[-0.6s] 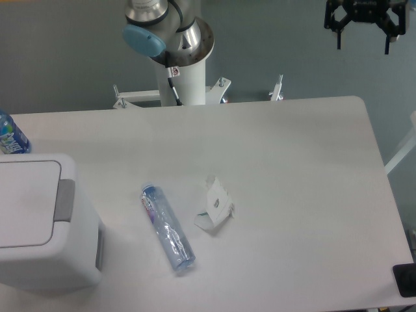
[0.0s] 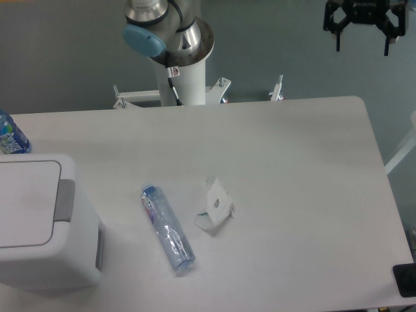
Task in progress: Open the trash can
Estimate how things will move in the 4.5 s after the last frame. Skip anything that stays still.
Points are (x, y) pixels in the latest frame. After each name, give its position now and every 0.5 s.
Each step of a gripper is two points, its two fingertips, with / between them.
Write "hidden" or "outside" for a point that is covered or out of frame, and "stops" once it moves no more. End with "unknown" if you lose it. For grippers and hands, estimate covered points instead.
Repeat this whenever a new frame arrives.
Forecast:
gripper: (391, 46)/(346, 44) (365, 69)/(318, 71) (301, 137)/(252, 140) (236, 188)/(184, 189) (181, 193)/(129, 195) (154, 196)/(101, 197) (136, 199)/(83, 198) (132, 202)/(80, 200) stops

